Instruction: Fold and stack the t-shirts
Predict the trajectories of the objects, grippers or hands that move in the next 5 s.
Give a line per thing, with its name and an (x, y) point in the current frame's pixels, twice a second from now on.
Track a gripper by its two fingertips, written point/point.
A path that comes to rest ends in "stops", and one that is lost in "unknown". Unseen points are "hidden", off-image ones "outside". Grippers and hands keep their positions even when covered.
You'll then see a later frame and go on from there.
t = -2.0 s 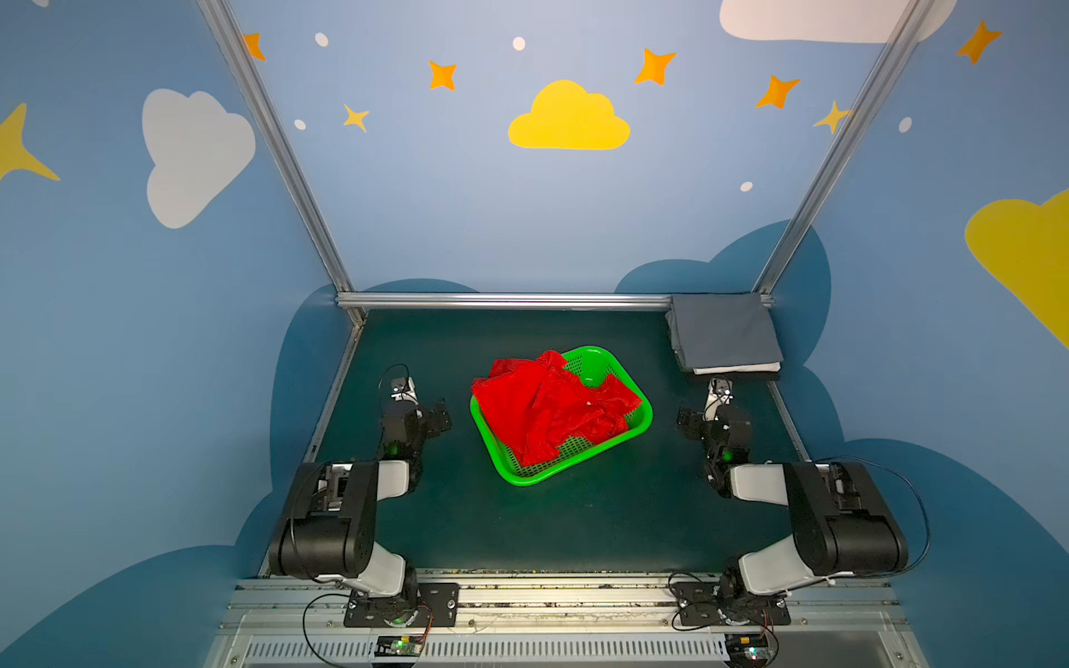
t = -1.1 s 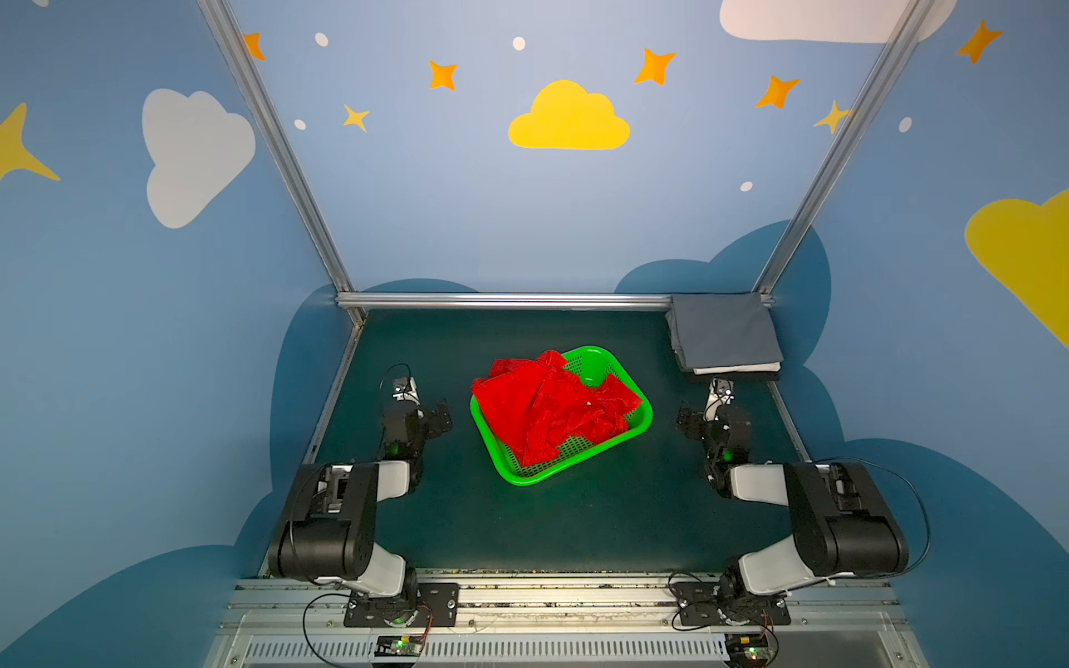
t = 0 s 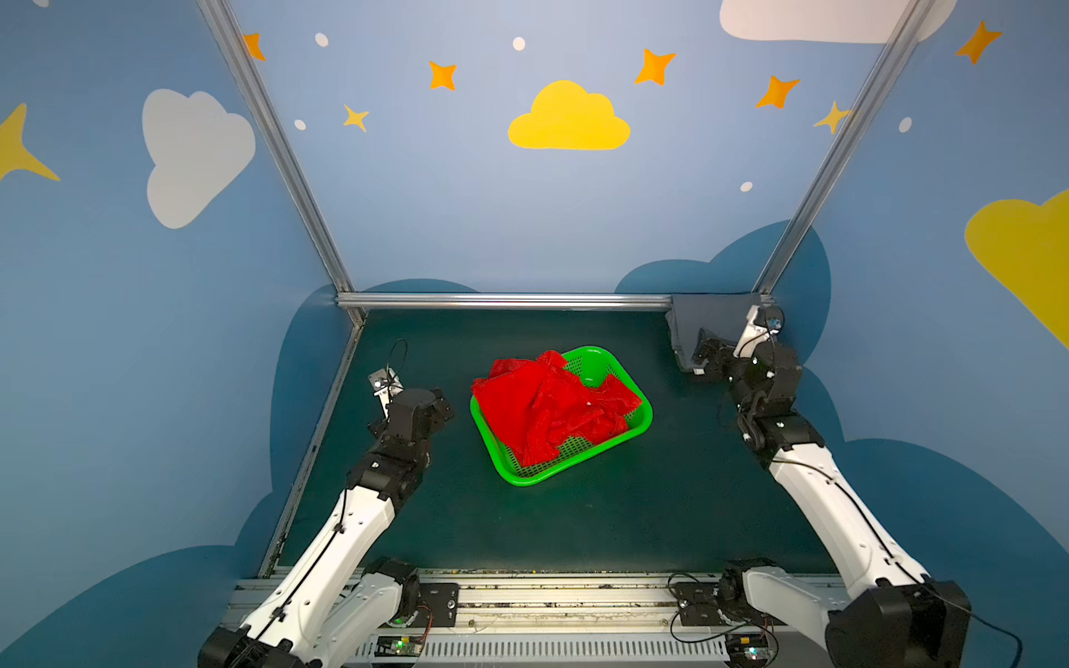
red t-shirt: (548, 406) (548, 406) (548, 406) (590, 398) (699, 387) (742, 431) (729, 449) (719, 453) stops
green plastic basket: (561, 414) (561, 414) (561, 414) (561, 414) (560, 414) (560, 414) (522, 400) (451, 392) (408, 376) (385, 367) (366, 360)
left gripper: (444, 396)/(446, 423) (471, 404)/(469, 433) (463, 416)/(466, 443) (489, 413)/(489, 441) (550, 398)/(545, 428) (607, 438)/(595, 461) (578, 430)/(574, 441) (517, 393)/(515, 402) (483, 367)/(481, 376) (460, 360)/(459, 368) (444, 353)/(442, 364)
right gripper: (700, 334)/(695, 366) (578, 382)/(578, 407) (565, 396)/(568, 409) (624, 382)/(625, 389) (748, 369)/(748, 377) (795, 409)/(794, 418) (767, 427)/(765, 436) (746, 439)/(746, 448) (735, 446)/(735, 454) (731, 451)/(731, 460) (725, 456)/(725, 464)

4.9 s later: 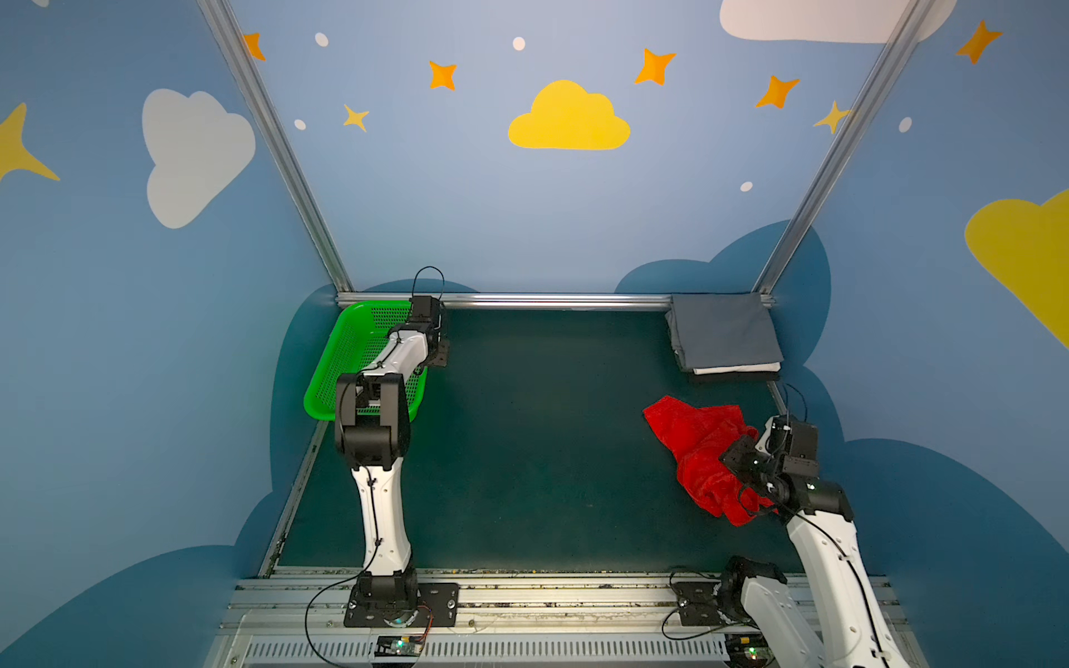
red t-shirt: (712, 456) (708, 456) (680, 459) (633, 441) (627, 439) (635, 438) (620, 435) (603, 433) (571, 417) (591, 396) (585, 377)
left gripper: (443, 354)/(441, 362) (451, 347)/(448, 371) (481, 342)/(479, 371) (474, 388)/(475, 413) (544, 413)/(544, 438) (593, 425)/(589, 445) (578, 429)/(576, 436) (539, 407)/(539, 413) (518, 369)/(518, 376) (533, 364)/(533, 372) (503, 312)/(504, 321)
right gripper: (728, 456)/(728, 464) (710, 456)/(710, 464) (653, 428)/(653, 438) (597, 367)/(589, 389) (646, 430)/(641, 453) (653, 472)/(648, 490) (659, 458)/(659, 466) (676, 428)/(676, 434) (665, 371)/(665, 377) (733, 331)/(732, 339) (656, 237)/(655, 245)

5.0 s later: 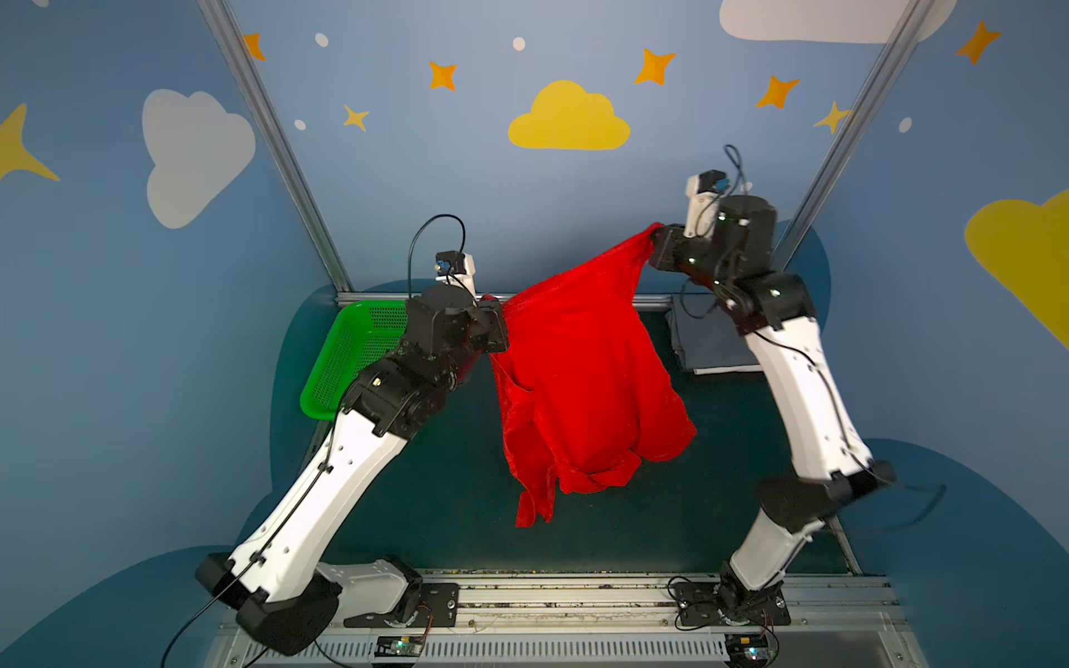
red t-shirt: (585, 377) (565, 399) (546, 421) (546, 421) (546, 421) (546, 421) (546, 421) (545, 421) (541, 423) (534, 417) (529, 414)
left gripper: (503, 312)/(504, 321) (505, 371)/(507, 391) (508, 429)/(509, 461) (511, 447)/(512, 476) (515, 465)/(514, 490) (519, 468)/(518, 491) (523, 464)/(521, 484) (518, 473)/(516, 479) (498, 481)/(494, 488) (475, 483)/(471, 490) (461, 484)/(458, 491)
right gripper: (656, 237)/(655, 245) (657, 327)/(654, 344) (658, 417)/(653, 443) (660, 406)/(656, 429) (662, 394)/(659, 416) (662, 406)/(659, 428) (658, 429)/(656, 446) (655, 434)/(655, 441) (653, 386)/(653, 392) (637, 345)/(638, 352) (623, 314)/(622, 335)

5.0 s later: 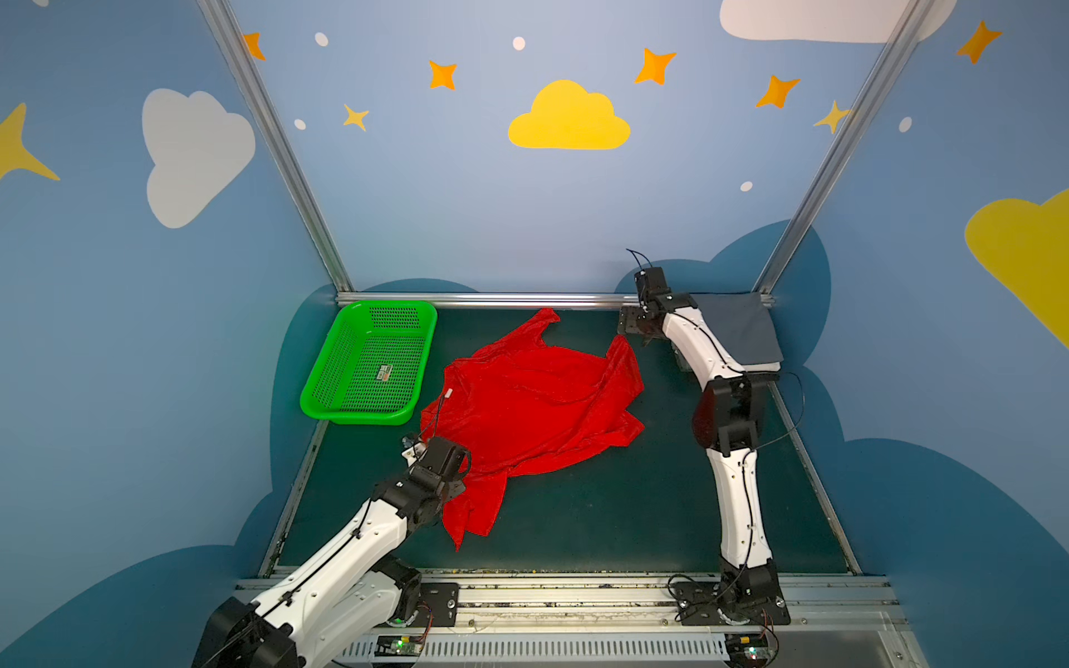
red t-shirt: (529, 414) (529, 414) (529, 414) (535, 412) (542, 411) (548, 418) (555, 425) (561, 432) stops
left gripper: (461, 484)/(458, 491) (464, 481)/(461, 488) (467, 478)/(464, 485) (469, 471)/(465, 478) (468, 468)/(465, 475) (464, 474)/(461, 481) (460, 480)/(457, 487) (458, 486)/(455, 493) (470, 464)/(470, 481) (501, 391)/(504, 413) (528, 344)/(529, 365)
right gripper: (623, 311)/(621, 332) (629, 361)/(628, 377) (635, 411)/(635, 422) (652, 422)/(652, 430) (668, 425)/(668, 432) (674, 444)/(674, 450) (679, 462)/(679, 469) (684, 479)/(684, 487) (682, 475)/(678, 491) (678, 421)/(670, 443) (681, 381)/(673, 402)

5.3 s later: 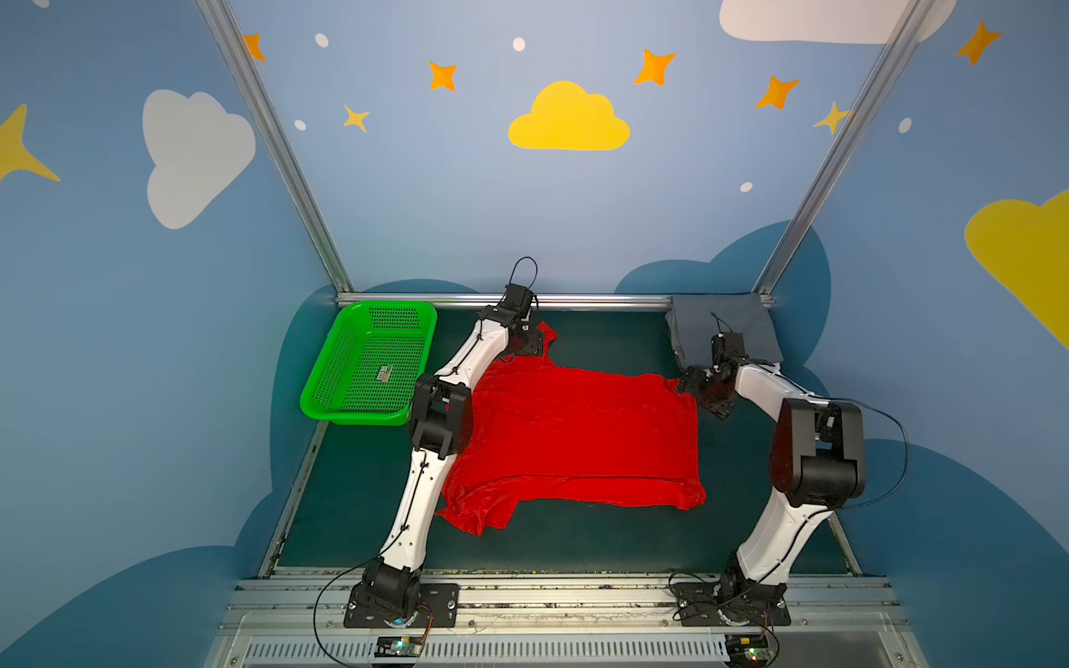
red t-shirt: (563, 436) (563, 436) (563, 436) (563, 436) (562, 434) (557, 429) (550, 425) stops
left gripper: (541, 336)/(540, 356) (540, 342)/(538, 362) (533, 341)/(529, 361) (529, 352)/(528, 359) (524, 350)/(522, 357) (513, 347)/(511, 353) (496, 342)/(495, 349) (486, 336)/(484, 344) (486, 331)/(484, 341) (479, 329)/(477, 337) (471, 353)/(470, 360)
right gripper: (687, 371)/(680, 391) (687, 371)/(680, 391) (683, 364)/(678, 384) (683, 374)/(683, 384) (681, 377)/(681, 384) (678, 376)/(678, 382) (674, 371)/(674, 378) (671, 365)/(671, 372) (669, 361)/(669, 367) (668, 357)/(668, 363) (673, 369)/(673, 376)

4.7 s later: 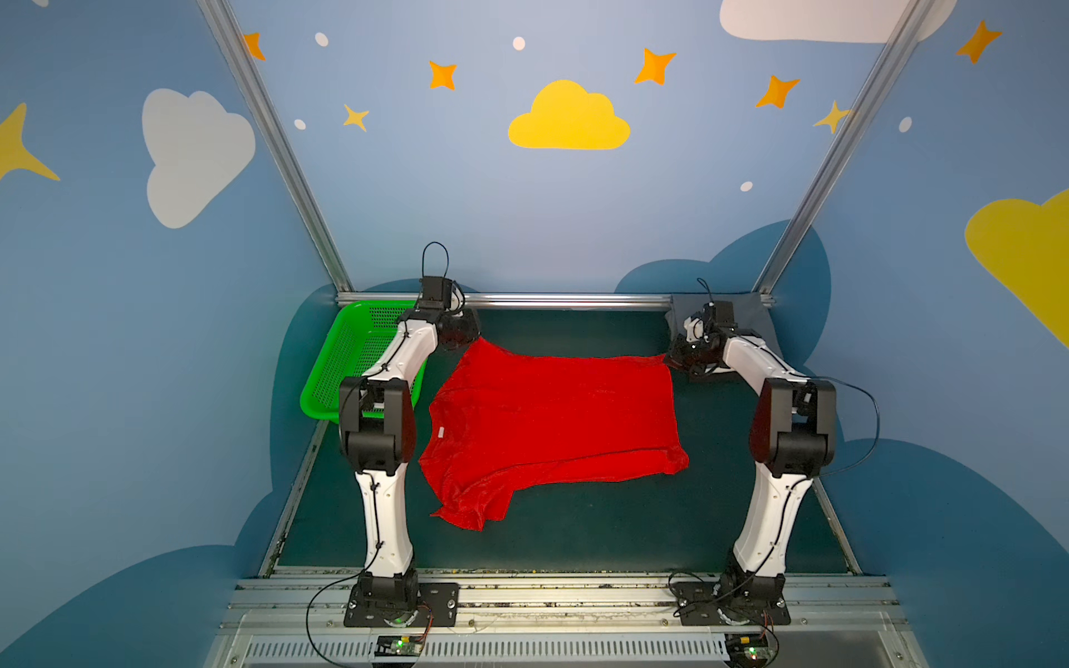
left gripper: (478, 332)/(476, 339) (467, 367)/(466, 374) (459, 393)/(459, 400) (459, 412)/(459, 420) (467, 394)/(473, 415) (485, 336)/(492, 359) (487, 347)/(491, 367) (490, 360)/(490, 371) (502, 370)/(499, 379) (514, 400)/(509, 409) (520, 421)/(515, 429)
right gripper: (668, 356)/(668, 362) (676, 378)/(676, 385) (680, 390)/(680, 397) (676, 388)/(676, 397) (660, 377)/(657, 392) (658, 392)/(651, 410) (646, 402)/(638, 422) stops

